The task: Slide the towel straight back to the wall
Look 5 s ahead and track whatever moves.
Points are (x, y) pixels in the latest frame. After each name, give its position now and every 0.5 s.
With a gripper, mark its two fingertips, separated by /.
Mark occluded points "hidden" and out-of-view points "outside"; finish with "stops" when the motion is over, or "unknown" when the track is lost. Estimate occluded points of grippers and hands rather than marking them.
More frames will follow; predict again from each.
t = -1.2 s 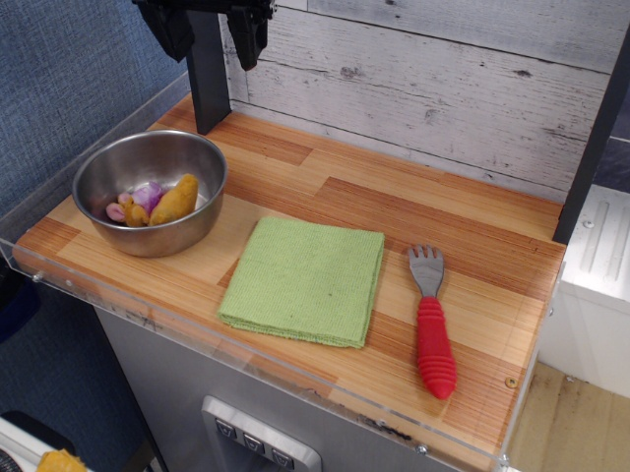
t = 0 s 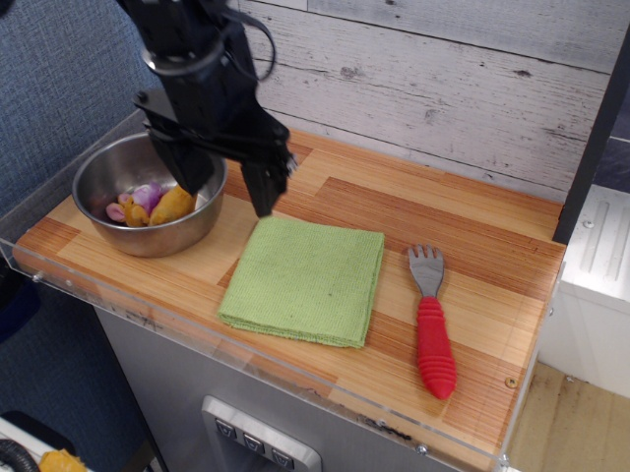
green folded towel: (305, 281) (305, 281) (305, 281) (308, 277) (319, 265) (343, 239) (368, 212) (388, 190) (389, 193) (391, 199) (391, 199)
black robot gripper: (193, 192)/(264, 214) (236, 242)/(302, 268) (246, 251)/(308, 279) (255, 256)/(316, 282) (271, 254)/(332, 278) (295, 231)/(355, 252) (321, 204)/(380, 222) (343, 182)/(400, 198) (346, 175)/(406, 190) (350, 147)/(416, 158) (352, 101)/(424, 108)

